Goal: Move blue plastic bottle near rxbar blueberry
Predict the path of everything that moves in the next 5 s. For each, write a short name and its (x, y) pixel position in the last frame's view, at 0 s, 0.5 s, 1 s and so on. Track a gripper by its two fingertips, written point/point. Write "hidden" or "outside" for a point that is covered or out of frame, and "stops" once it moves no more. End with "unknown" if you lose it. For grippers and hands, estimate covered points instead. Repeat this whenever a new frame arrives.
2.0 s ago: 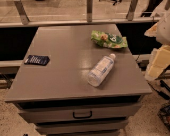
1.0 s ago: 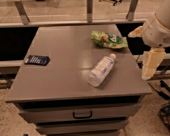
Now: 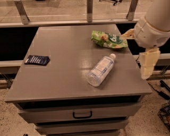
clear plastic bottle with blue label: (101, 70) (101, 70) (102, 71) (102, 71) (103, 72) (102, 71) (102, 71) (100, 68) (97, 56) (91, 46) (83, 40)
robot gripper: (120, 38)/(144, 78) (107, 46)/(138, 77) (102, 53)/(130, 76) (100, 59)/(121, 76) (97, 66)/(113, 76) (97, 66)/(111, 76) (97, 66)/(110, 76) (95, 62)/(108, 72) (92, 51)/(105, 61) (87, 41)/(99, 51) (79, 35)/(90, 45)

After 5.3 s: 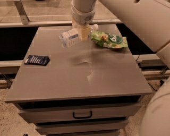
clear plastic bottle with blue label: (78, 36) (67, 35) (57, 36) (50, 38) (48, 39) (46, 41) (45, 43) (44, 44) (45, 46) (46, 48) (48, 49)
robot gripper: (74, 32)/(84, 41) (66, 32)/(74, 41) (57, 33)/(62, 43) (50, 35)/(55, 45) (50, 36)/(53, 46) (48, 38)/(51, 47) (47, 39)/(49, 49) (46, 41)/(48, 50) (47, 41)/(48, 54) (49, 40)/(49, 57) (50, 40)/(51, 61)

